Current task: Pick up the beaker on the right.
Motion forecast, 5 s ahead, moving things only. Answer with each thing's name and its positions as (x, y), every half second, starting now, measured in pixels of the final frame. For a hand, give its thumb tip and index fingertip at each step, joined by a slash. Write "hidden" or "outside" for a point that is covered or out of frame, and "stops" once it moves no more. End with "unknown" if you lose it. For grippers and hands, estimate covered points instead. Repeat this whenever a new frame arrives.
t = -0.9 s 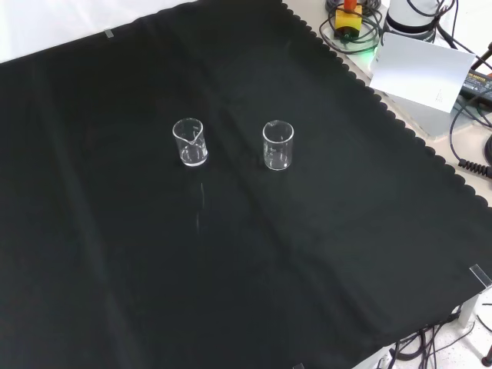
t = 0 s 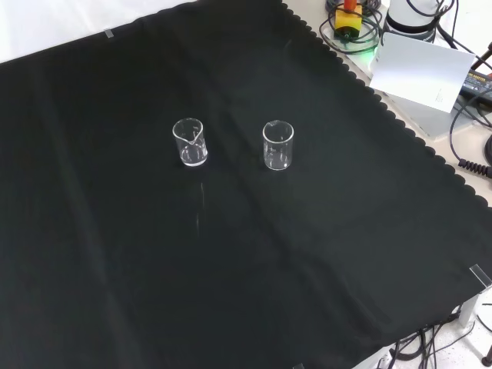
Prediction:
white and black robot hand: outside outside outside (231, 43)/(175, 31) (226, 67)/(170, 59) (220, 85)/(162, 79) (220, 113)/(163, 111) (218, 120)/(161, 120) (215, 127)/(160, 128) (214, 134)/(158, 135) (214, 137)/(159, 140)

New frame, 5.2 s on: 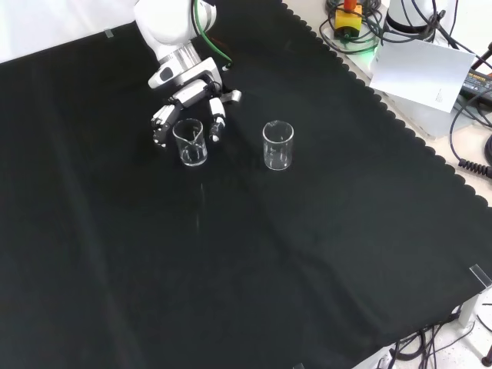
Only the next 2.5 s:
clear glass beaker: (191, 142) (191, 143) (191, 142) (192, 141) (185, 121) (196, 101)
white and black robot hand: (214, 139)/(159, 143) (213, 144)/(162, 148) (212, 145)/(168, 147) (211, 145)/(175, 146) (205, 128)/(165, 123) (218, 110)/(173, 105)

